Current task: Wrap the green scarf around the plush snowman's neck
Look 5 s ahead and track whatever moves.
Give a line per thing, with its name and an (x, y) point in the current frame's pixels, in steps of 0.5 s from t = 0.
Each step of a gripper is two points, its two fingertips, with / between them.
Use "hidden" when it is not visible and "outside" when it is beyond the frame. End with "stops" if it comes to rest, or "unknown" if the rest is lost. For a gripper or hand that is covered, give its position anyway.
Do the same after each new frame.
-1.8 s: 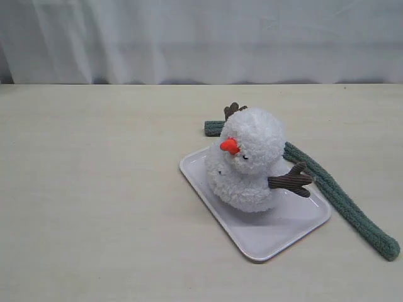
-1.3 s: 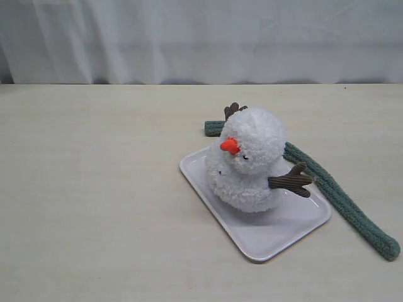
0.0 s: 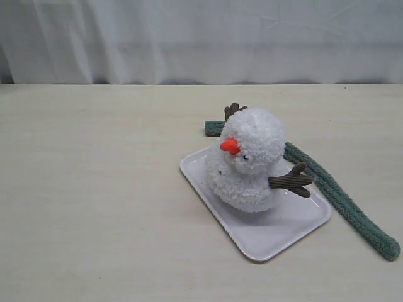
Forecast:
green scarf: (317, 177) (317, 177) (317, 177) (317, 177) (316, 179) (317, 172) (347, 122) (346, 70) (333, 59) (290, 77) (220, 109)
robot's right gripper: outside outside (357, 173)/(395, 173) (321, 167)/(351, 166) (302, 171)/(328, 168) (312, 171)/(315, 171) (342, 88)/(344, 87) outside outside (313, 13)/(315, 13) (191, 61)/(194, 60)

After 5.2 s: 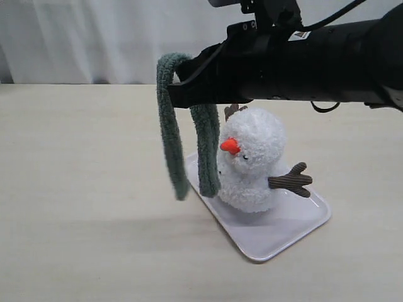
green scarf: (188, 126) (191, 156) (198, 129) (227, 142) (241, 145) (255, 155) (249, 154) (246, 160) stops
robot's right gripper: (180, 75)/(183, 73) (178, 104)/(181, 102) (208, 78)/(211, 77) (243, 106)/(245, 105) (277, 117)/(280, 116) (292, 140)/(295, 139) (274, 121)/(277, 120) (269, 138)/(281, 136) (270, 115)/(296, 110) (255, 98)/(272, 90) (264, 112)/(281, 104)

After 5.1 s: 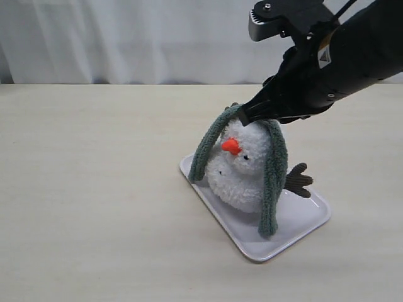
green scarf: (244, 161) (244, 161) (244, 161) (244, 159) (249, 153) (253, 158) (253, 160) stops
robot's right gripper: (260, 115)/(277, 107) (255, 117)/(271, 108) (255, 123)/(270, 115) (262, 120)/(264, 118) (276, 101)/(279, 99) (286, 117)/(289, 116) (283, 133)/(297, 127) (302, 127)/(324, 120) (299, 177)/(318, 175) (279, 209)/(308, 207) (267, 210)/(294, 209)

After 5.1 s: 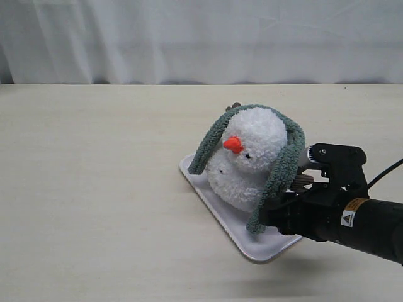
green scarf: (253, 162) (251, 162) (251, 160) (249, 151) (252, 154) (255, 156) (258, 163) stops
robot's right gripper: (266, 207)/(294, 206) (247, 202)/(274, 200) (244, 208)/(267, 207) (249, 178)/(252, 178) (265, 172)/(267, 172) (262, 192)/(276, 192) (271, 231)/(298, 228) (262, 118)/(265, 117) (321, 121)/(324, 120) (286, 135)/(289, 134) (285, 103)/(287, 103)

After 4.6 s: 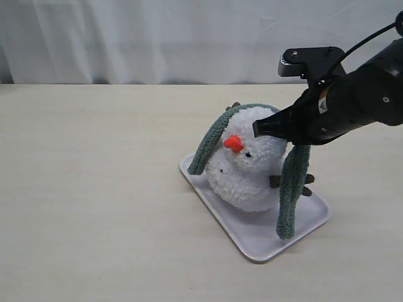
green scarf: (259, 162) (259, 162) (258, 164) (258, 164) (258, 164) (255, 161) (246, 156) (239, 157) (242, 158) stops
robot's right gripper: (285, 135)/(288, 135) (284, 107)/(287, 107) (275, 121)/(278, 121) (307, 105)/(318, 104) (294, 190)/(321, 191) (269, 206)/(287, 205) (267, 190)/(270, 190) (240, 202)/(242, 202) (240, 220)/(271, 218) (269, 167)/(273, 166) (299, 125)/(302, 124)

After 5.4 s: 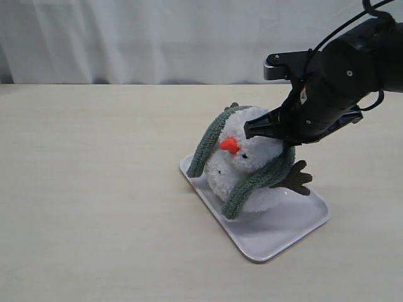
robot's right gripper: (281, 143)/(284, 143) (283, 131)/(286, 130) (264, 168)/(267, 167) (262, 167)/(265, 166) (281, 164)/(284, 163) (270, 175)/(273, 175) (258, 169)/(261, 169) (283, 192)/(286, 191) (257, 171)/(260, 170) (252, 157)/(304, 140) (231, 132)/(280, 112)

